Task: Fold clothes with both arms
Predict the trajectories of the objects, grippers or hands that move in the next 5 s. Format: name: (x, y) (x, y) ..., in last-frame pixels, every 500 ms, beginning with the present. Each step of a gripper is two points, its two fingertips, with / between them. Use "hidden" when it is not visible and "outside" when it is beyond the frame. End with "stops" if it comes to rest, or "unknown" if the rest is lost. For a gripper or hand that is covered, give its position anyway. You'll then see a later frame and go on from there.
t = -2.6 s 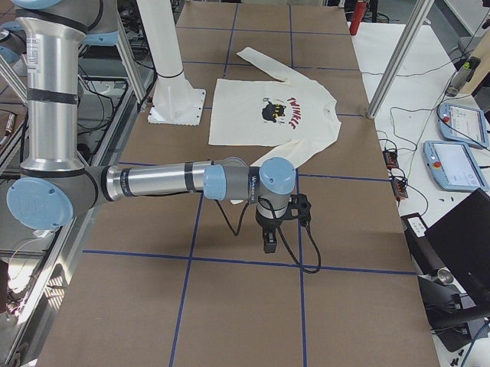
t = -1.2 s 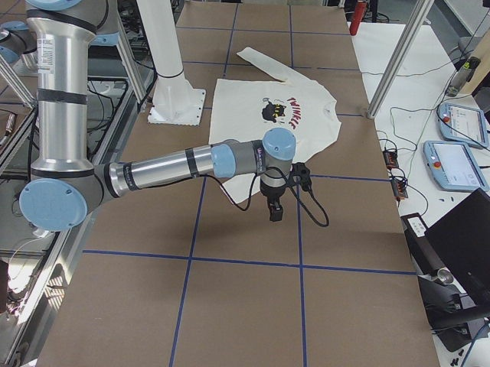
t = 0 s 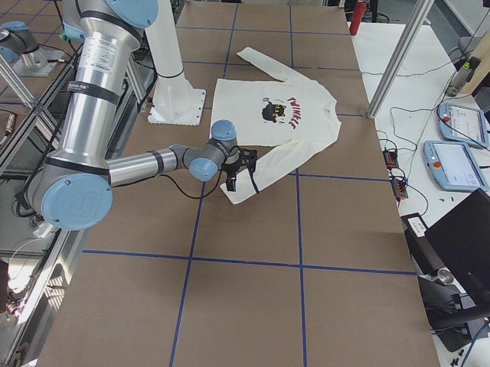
robot's right gripper: (236, 172)/(233, 190) (234, 177)/(231, 194) (233, 184)/(230, 201) (231, 185)/(228, 201) (230, 190)/(228, 197) (229, 192)/(229, 194) (230, 188)/(228, 197) (231, 185)/(226, 202) (230, 186)/(226, 203) (230, 187)/(226, 204) (230, 191)/(227, 201)

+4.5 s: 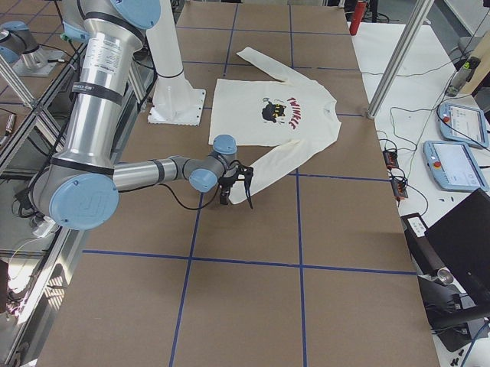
cream long-sleeved printed shirt: (276, 119) (276, 118) (276, 118) (276, 117) (277, 115) (277, 112) (277, 110) (275, 109) stops
robot's right gripper: (230, 187)/(226, 204) (230, 191)/(227, 201) (229, 192)/(229, 194) (235, 178)/(235, 178) (258, 147)/(258, 148) (293, 122)/(293, 123) (320, 97)/(320, 97) (316, 79)/(316, 79) (298, 82)/(298, 83) (297, 76)/(297, 76) (296, 68)/(297, 73)

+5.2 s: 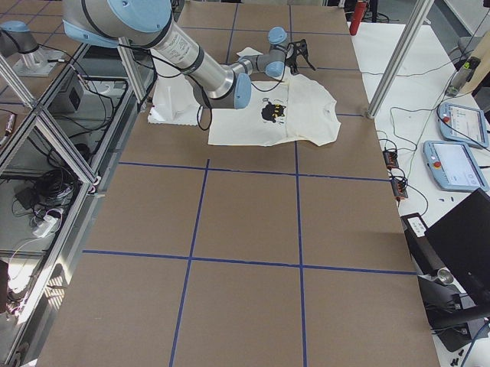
robot's left gripper: outside outside/(286, 3) (277, 14)/(277, 18) (258, 36)/(263, 40) (246, 46)/(251, 52) (244, 47)/(249, 54) (244, 48)/(249, 55) (242, 48)/(247, 55) (242, 50)/(246, 55) (243, 53)/(244, 54) (243, 52)/(243, 52)
robot's right gripper: (295, 65)/(297, 75) (295, 65)/(295, 79) (300, 83)/(299, 97) (289, 113)/(292, 127) (280, 125)/(283, 140) stops

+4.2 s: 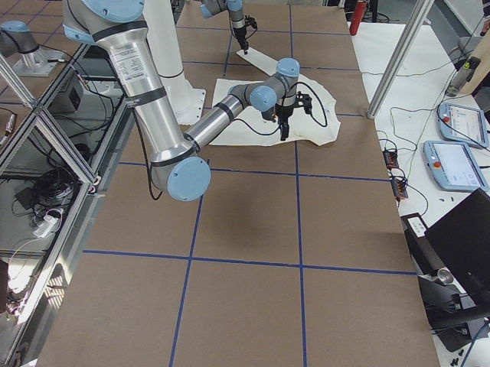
robot's left gripper: (243, 51)/(245, 55) (244, 53)/(244, 53) (250, 52)/(250, 52) (286, 52)/(286, 52) (310, 56)/(310, 56) (310, 75)/(310, 76) (316, 89)/(316, 90) (313, 99)/(313, 99) (305, 112)/(307, 114) (302, 104)/(307, 109) (289, 81)/(291, 88)
robot's right gripper: (280, 125)/(283, 140) (280, 126)/(283, 141) (280, 126)/(283, 141) (277, 132)/(279, 148) (275, 141)/(276, 157) (276, 143)/(277, 159) (276, 144)/(277, 159) (277, 144)/(278, 159) (277, 144)/(278, 159) (278, 141)/(279, 157) (267, 132)/(266, 148)

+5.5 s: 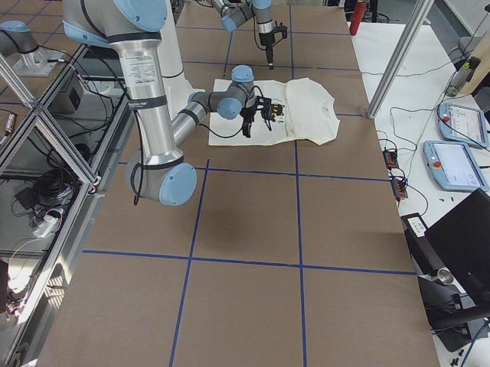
robot's left gripper: (271, 63)/(271, 70) (265, 54)/(265, 61) (264, 55)/(263, 61) (263, 55)/(263, 61) (263, 55)/(263, 61) (263, 55)/(263, 61) (255, 61)/(256, 67) (227, 74)/(231, 82) (216, 76)/(220, 84) (213, 78)/(216, 86) (212, 80)/(215, 86)
robot's right gripper: (251, 122)/(248, 137) (230, 123)/(225, 137) (221, 133)/(216, 147) (219, 137)/(214, 150) (217, 141)/(215, 147) (216, 143)/(216, 144) (216, 135)/(216, 135) (217, 129)/(217, 130) stops

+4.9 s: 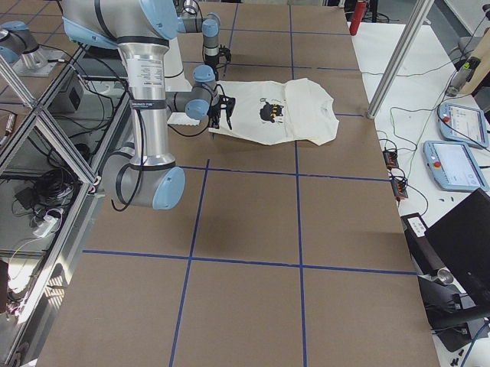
cream long-sleeved printed shirt: (274, 111) (274, 111) (273, 111) (273, 111) (273, 111) (273, 111) (273, 111) (273, 110) (267, 109) (258, 108) (257, 110)
robot's left gripper: (212, 79)/(215, 86) (212, 82)/(214, 86) (213, 82)/(214, 85) (214, 82)/(216, 85) (214, 80)/(217, 85) (215, 81)/(216, 84) (215, 83)/(215, 83) (215, 80)/(216, 80) (213, 73)/(213, 73) (208, 63)/(208, 63) (200, 57)/(200, 58)
robot's right gripper: (218, 128)/(218, 128) (218, 128)/(218, 129) (218, 129)/(218, 129) (218, 129)/(218, 129) (218, 129)/(218, 130) (218, 129)/(218, 130) (218, 130)/(218, 130) (218, 128)/(218, 129) (211, 126)/(211, 127) (195, 117)/(195, 118) (190, 114)/(190, 114)

